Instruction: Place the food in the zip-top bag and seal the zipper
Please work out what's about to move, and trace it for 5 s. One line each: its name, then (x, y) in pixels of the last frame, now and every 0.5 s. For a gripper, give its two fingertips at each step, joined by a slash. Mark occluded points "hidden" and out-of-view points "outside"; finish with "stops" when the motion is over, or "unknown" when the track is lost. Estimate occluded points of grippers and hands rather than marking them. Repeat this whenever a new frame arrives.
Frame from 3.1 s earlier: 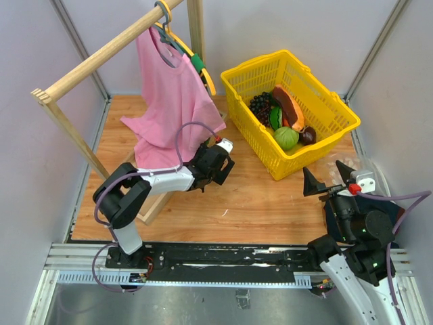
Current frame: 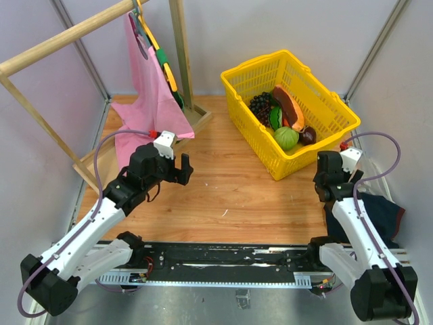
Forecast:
clear zip-top bag with white dots: (354, 177) (358, 171) (363, 163) (346, 152) (320, 139) (261, 151) (247, 157) (236, 162) (217, 166) (203, 168) (205, 161)
robot's left gripper: (170, 161)/(193, 168) (174, 161)/(195, 170) (171, 162)/(193, 169) (173, 159)/(196, 163) (175, 155)/(196, 157) (177, 150)/(197, 153) (179, 151)/(198, 162) (200, 155)/(213, 171) (208, 158)/(214, 166) (206, 162)/(207, 162) (201, 158)/(202, 159)
robot's right gripper: (328, 177)/(348, 187) (341, 180)/(342, 180) (350, 166)/(351, 166) (351, 144)/(352, 144) (299, 130)/(299, 130) (248, 133)/(249, 133) (223, 141)/(223, 140) (215, 146)/(215, 146) (210, 150)/(210, 149) (212, 155)/(215, 150) (236, 154)/(245, 142)

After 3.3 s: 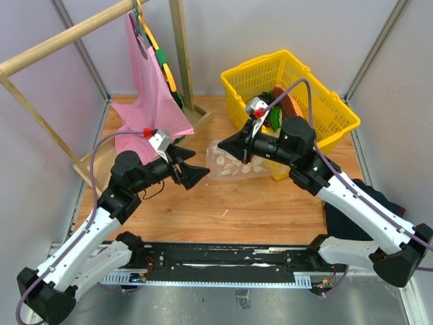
clear zip-top bag with white dots: (242, 160) (224, 165) (205, 169) (204, 163) (206, 156) (208, 156) (209, 157) (212, 158) (219, 156) (229, 153) (244, 150)
robot's left gripper: (196, 154)/(209, 169) (207, 155)/(216, 169) (208, 163)/(208, 163) (204, 161)/(204, 161) (198, 156)/(198, 156) (195, 157)/(195, 157) (196, 159)/(196, 159) (195, 159)/(195, 159) (191, 156)/(193, 159) (185, 154)/(193, 154) (193, 158)/(200, 156)
robot's right gripper: (218, 145)/(218, 144) (210, 149)/(211, 149) (211, 153)/(212, 151) (227, 155)/(234, 144) (236, 158)/(247, 145) (235, 155)/(245, 142) (236, 157)/(240, 145) (237, 156)/(238, 150) (240, 154)/(240, 154) (256, 146)/(256, 146) (251, 151)/(251, 151)

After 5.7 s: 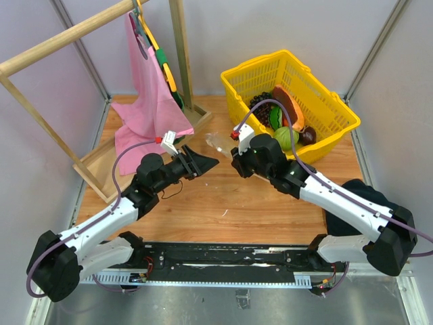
clear zip-top bag with white dots: (237, 157) (229, 166) (225, 170) (224, 171) (225, 171) (225, 170) (224, 166) (224, 163) (223, 160) stops
robot's left gripper: (212, 164)/(218, 161) (214, 165)/(221, 162) (192, 169)/(202, 163) (179, 181)/(191, 172) (177, 185)/(191, 176) (177, 187)/(192, 177) (179, 188)/(193, 179) (179, 180)/(193, 172) (187, 166)/(201, 160) (201, 166)/(216, 162) (208, 164)/(225, 162)
robot's right gripper: (232, 163)/(236, 160) (227, 166)/(237, 158) (223, 191)/(235, 171) (223, 208)/(228, 186) (227, 203)/(231, 185) (230, 195)/(233, 183) (231, 186)/(233, 181) (229, 179)/(229, 179) (230, 165)/(230, 165) (232, 162)/(233, 162) (228, 166)/(229, 165)

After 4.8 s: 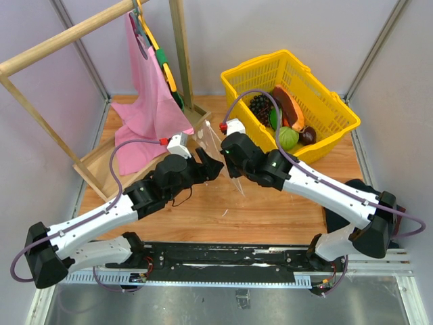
clear zip-top bag with white dots: (221, 157) (221, 160) (222, 159) (223, 157) (218, 156) (213, 162) (214, 164) (219, 163) (216, 156) (213, 156) (210, 157)
robot's left gripper: (206, 166)/(222, 163) (210, 163)/(226, 159) (209, 168)/(223, 165) (215, 172)/(219, 171) (209, 161)/(209, 161) (201, 170)/(201, 170) (206, 167)/(207, 167) (209, 165)/(210, 165) (213, 154)/(213, 154) (209, 156)/(209, 156) (207, 157)/(208, 157)
robot's right gripper: (230, 164)/(230, 164) (228, 165)/(228, 165) (229, 164)/(229, 164) (235, 161)/(235, 161) (239, 160)/(239, 160) (239, 168)/(239, 168) (241, 167)/(243, 166) (235, 159)/(249, 150) (266, 125)/(287, 117) (285, 123)/(304, 118) (286, 123)/(303, 118)

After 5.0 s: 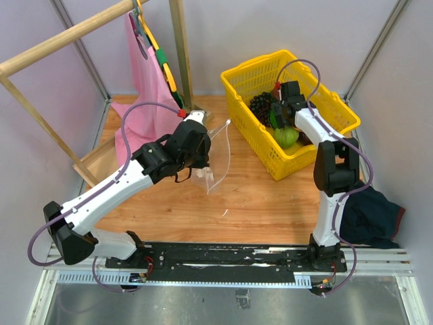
clear zip-top bag with white dots: (210, 157) (210, 157) (210, 157) (210, 157) (207, 157) (207, 152) (211, 147) (215, 145) (217, 141) (217, 143) (229, 151)
dark red meat slab with orange rind: (288, 108) (288, 108) (291, 104) (293, 101) (297, 93) (302, 85) (285, 101) (256, 137) (243, 166) (242, 171) (240, 161)
robot's left gripper: (207, 157)/(208, 157) (207, 157)/(207, 157) (207, 157)/(207, 157) (207, 157)/(207, 157) (203, 157)/(204, 157) (202, 153)/(202, 153) (205, 148)/(205, 148) (208, 146)/(209, 146) (210, 141)/(210, 141) (211, 144)/(211, 144) (221, 153)/(221, 153)
robot's right gripper: (285, 125)/(303, 119) (296, 123)/(307, 120) (302, 119)/(308, 117) (306, 118)/(310, 117) (303, 115)/(307, 114) (303, 110)/(307, 110) (284, 127)/(288, 126) (266, 162)/(268, 161) (256, 184)/(258, 183) (254, 188)/(257, 188) (248, 179)/(251, 179)

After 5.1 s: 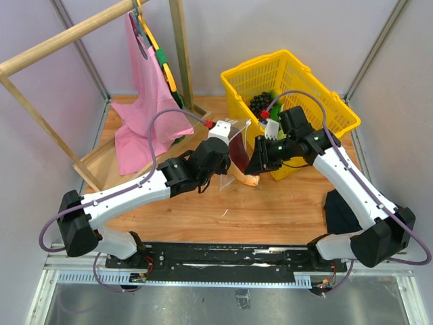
clear zip-top bag with white dots: (233, 153) (237, 153) (243, 153) (242, 150) (229, 175) (225, 180) (231, 172) (239, 165) (233, 165) (227, 166) (234, 169)
dark red meat slab with orange rind: (240, 158) (242, 153) (244, 146) (242, 141) (224, 173) (217, 184) (230, 177) (243, 168) (231, 168) (222, 171) (236, 175)
robot's left gripper: (225, 157)/(225, 157) (232, 164)/(233, 164) (243, 170)/(243, 170) (247, 173)/(247, 173) (234, 167)/(234, 167) (228, 165)/(228, 165) (227, 166)/(227, 166) (221, 169)/(221, 169) (216, 167)/(216, 167) (210, 166)/(212, 166) (213, 167)/(220, 167)
robot's right gripper: (245, 173)/(249, 173) (242, 165)/(245, 165) (239, 166)/(243, 166) (238, 165)/(241, 166) (232, 163)/(240, 163) (242, 156)/(253, 153) (242, 166)/(244, 166) (237, 158)/(237, 157) (239, 159)/(240, 158) (241, 154)/(241, 154) (233, 157)/(234, 157)

